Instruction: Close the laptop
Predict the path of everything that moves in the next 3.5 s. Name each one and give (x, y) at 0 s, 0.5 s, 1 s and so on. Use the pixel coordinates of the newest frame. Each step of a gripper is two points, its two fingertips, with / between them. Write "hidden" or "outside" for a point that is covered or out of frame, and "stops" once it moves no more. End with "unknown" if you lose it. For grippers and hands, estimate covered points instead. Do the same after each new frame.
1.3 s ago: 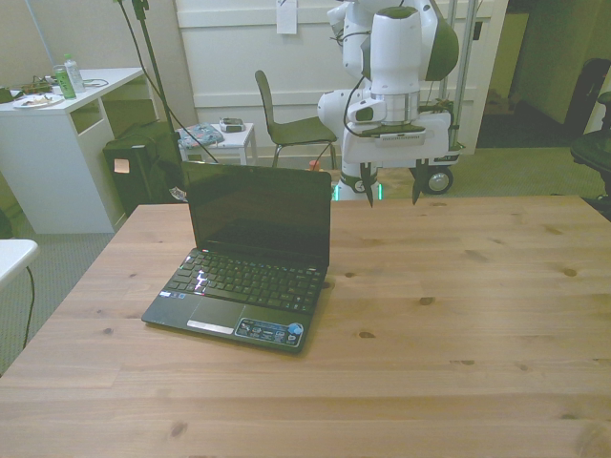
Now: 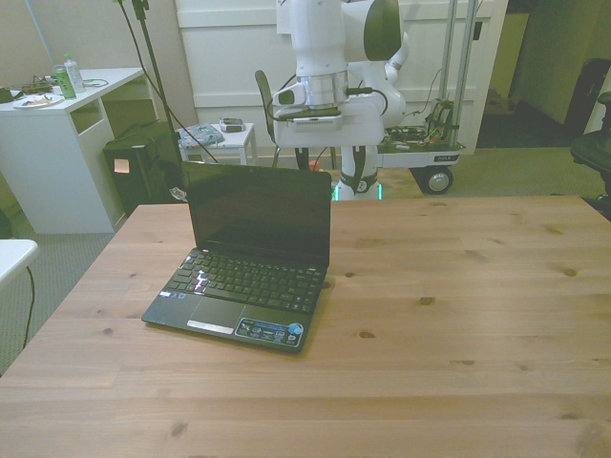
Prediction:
black laptop: (246, 256) (246, 256) (246, 256) (246, 256) (245, 258) (242, 265) (236, 286) (235, 298)
gripper: (322, 189)/(361, 188) (280, 184)/(317, 185) (257, 174)/(293, 175) (250, 174)/(280, 175) (246, 171)/(259, 171) (232, 182)/(232, 182) (218, 237)/(218, 237) (218, 290)/(218, 290)

